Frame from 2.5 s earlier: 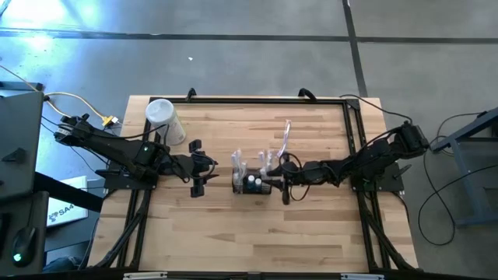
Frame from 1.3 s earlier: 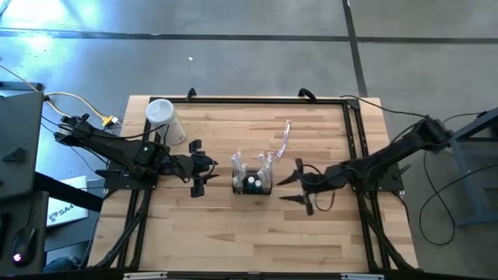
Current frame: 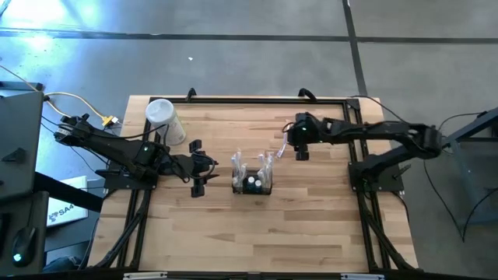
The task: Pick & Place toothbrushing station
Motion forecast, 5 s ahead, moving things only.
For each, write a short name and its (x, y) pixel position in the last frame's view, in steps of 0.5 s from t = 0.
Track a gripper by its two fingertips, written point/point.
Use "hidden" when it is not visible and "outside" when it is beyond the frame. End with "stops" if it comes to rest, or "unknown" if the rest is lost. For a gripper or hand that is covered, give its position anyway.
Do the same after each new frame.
plastic-wrapped toothbrush: (285, 139) (285, 139) (285, 139) (284, 139) hidden hidden (301, 150) (290, 177) (270, 179) (265, 178) (263, 177)
robot's left gripper: (219, 164)/(219, 175) (218, 164)/(219, 175) (218, 164)/(219, 174) (218, 164)/(219, 174) (218, 166)/(219, 176) (223, 167)/(224, 177) (232, 169)/(232, 181) (233, 172)/(232, 185) (244, 176)/(242, 194) (259, 169)/(259, 192) (265, 170)/(265, 193)
robot's right gripper: (289, 143)/(289, 134) (287, 150)/(285, 141) (284, 151)/(282, 143) (284, 152)/(283, 148) (284, 148)/(284, 148) (293, 134)/(293, 134) (302, 144)/(303, 143) (289, 180)/(289, 180) (268, 181)/(268, 181) (263, 178)/(263, 178) (263, 178)/(263, 177)

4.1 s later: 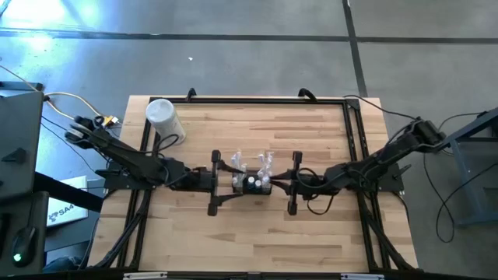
plastic-wrapped toothbrush: (266, 179) (265, 178) (263, 177) (261, 176) (261, 176) (261, 177) (256, 183) (236, 200) (234, 194) (238, 180) (238, 176)
robot's left gripper: (246, 175)/(245, 196) (262, 168)/(263, 191) (265, 169)/(266, 191) (266, 157)/(268, 179) (267, 165)/(267, 173) (267, 171)/(267, 172) (264, 184)/(264, 186) (239, 200)/(238, 202) (234, 202)/(234, 203) (244, 184)/(244, 185) (241, 180)/(241, 181)
robot's right gripper: (266, 180)/(266, 179) (263, 178)/(263, 178) (263, 178)/(263, 177) (263, 177)/(263, 177) (263, 177)/(263, 177) (263, 176)/(263, 176) (271, 186)/(274, 178) (285, 178)/(292, 167) (286, 178)/(290, 170) (285, 179)/(289, 172) (283, 182)/(287, 174)

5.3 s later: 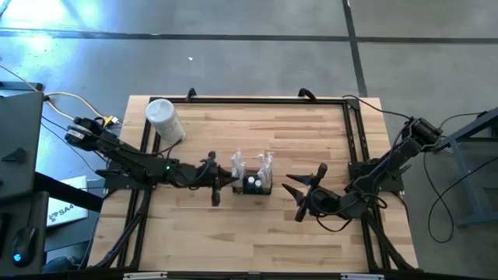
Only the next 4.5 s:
robot's left gripper: (239, 177)/(240, 178) (239, 175)/(239, 176) (239, 174)/(240, 178) (240, 175)/(241, 183) (236, 168)/(237, 178) (224, 164)/(224, 170) (200, 154)/(200, 154) (194, 164)/(194, 164) (195, 172)/(195, 172) (195, 173)/(195, 173)
robot's right gripper: (282, 184)/(286, 176) (282, 184)/(286, 176) (282, 184)/(286, 176) (283, 184)/(286, 176) (299, 177)/(302, 173) (316, 177)/(316, 176) (317, 174)/(317, 174) (311, 165)/(311, 165) (308, 159)/(308, 159) (307, 156)/(307, 156)

